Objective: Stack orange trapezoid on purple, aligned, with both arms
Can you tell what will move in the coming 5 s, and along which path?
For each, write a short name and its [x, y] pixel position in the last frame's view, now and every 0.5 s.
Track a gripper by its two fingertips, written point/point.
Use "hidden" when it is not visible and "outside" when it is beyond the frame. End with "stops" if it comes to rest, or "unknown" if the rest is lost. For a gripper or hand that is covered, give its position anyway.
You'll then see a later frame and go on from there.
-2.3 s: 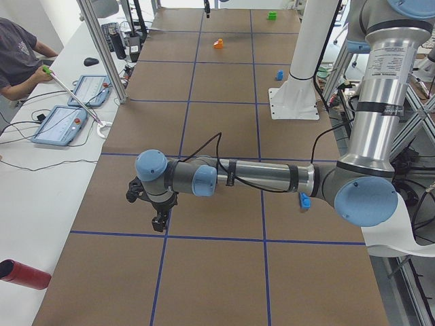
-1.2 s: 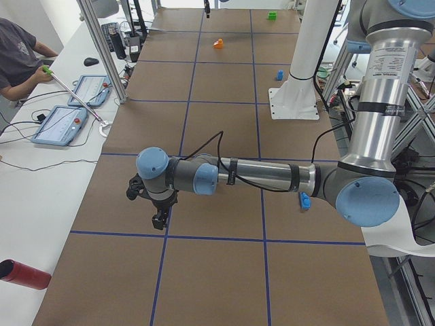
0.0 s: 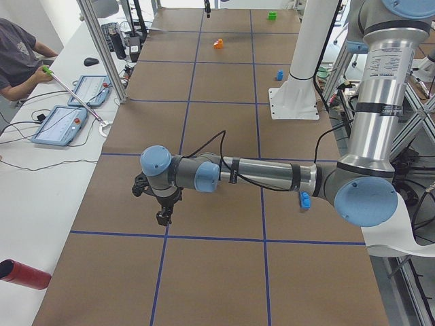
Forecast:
robot's left gripper: [169, 222]/[179, 201] [170, 221]/[180, 199] [169, 218]/[179, 197] [169, 216]/[178, 194] [169, 216]/[178, 195] [171, 207]/[181, 187] [182, 190]/[189, 172] [193, 177]/[199, 160] [199, 176]/[205, 160] [202, 181]/[208, 165] [203, 185]/[209, 169]

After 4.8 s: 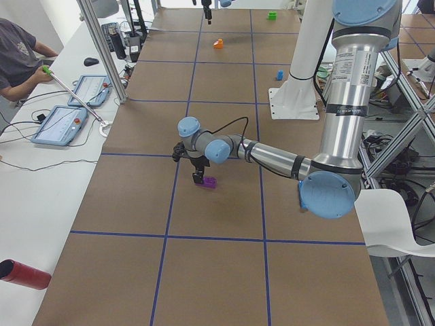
purple trapezoid block: [206, 182] [206, 182] [206, 182] [205, 180] [206, 149] [207, 117] [209, 100] [210, 100] stops
robot's left gripper: [202, 183]/[208, 167] [206, 189]/[212, 173] [211, 192]/[215, 176] [212, 186]/[214, 179] [205, 152]/[206, 146] [214, 114]/[215, 109] [216, 101]/[216, 97] [218, 102]/[218, 98] [219, 103]/[219, 99] [218, 103]/[219, 96] [210, 99]/[210, 88]
robot's right gripper: [210, 25]/[207, 19] [210, 25]/[208, 20] [211, 26]/[208, 21] [211, 26]/[208, 21] [210, 26]/[206, 21] [210, 27]/[206, 22] [210, 27]/[206, 22] [210, 27]/[206, 22] [210, 27]/[206, 22] [210, 28]/[207, 23] [210, 34]/[209, 28]

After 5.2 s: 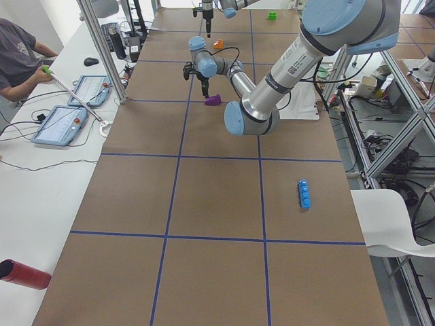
orange trapezoid block: [218, 44] [218, 44] [218, 44] [218, 44] [218, 44] [216, 44] [214, 54] [213, 69] [211, 83] [213, 87] [215, 91]
robot's left gripper: [207, 98]/[208, 87] [205, 99]/[206, 88] [205, 99]/[206, 88] [205, 99]/[206, 88] [205, 99]/[206, 88] [204, 98]/[205, 86] [196, 100]/[196, 88] [191, 123]/[193, 111] [188, 138]/[191, 125] stops
robot's right gripper: [210, 38]/[210, 32] [212, 44]/[214, 38] [215, 46]/[217, 40] [218, 47]/[219, 41] [219, 48]/[220, 43] [217, 47]/[218, 45] [209, 52]/[209, 50] [209, 69]/[209, 66] [213, 86]/[212, 83] [215, 92]/[214, 89] [216, 95]/[216, 92]

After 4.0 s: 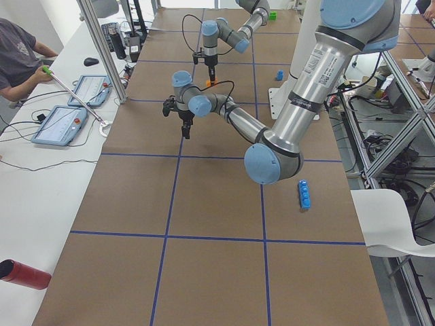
orange trapezoid block: [211, 84] [213, 87] [215, 91] stops
robot's left gripper: [188, 138]/[191, 125] [188, 140]/[192, 127] [189, 140]/[192, 127] [189, 140]/[192, 127] [189, 140]/[192, 127] [189, 140]/[192, 126] [189, 138]/[192, 125] [189, 137]/[193, 124] [189, 137]/[193, 124] [182, 153]/[188, 139] [171, 183]/[181, 167]
robot's right gripper: [213, 86]/[212, 83] [215, 92]/[214, 89] [216, 96]/[216, 92] [216, 97]/[216, 94] [216, 97]/[216, 94] [217, 98]/[217, 94] [217, 98]/[218, 95] [216, 98]/[217, 94] [214, 94]/[215, 85] [207, 68]/[208, 61] [204, 39]/[203, 32]

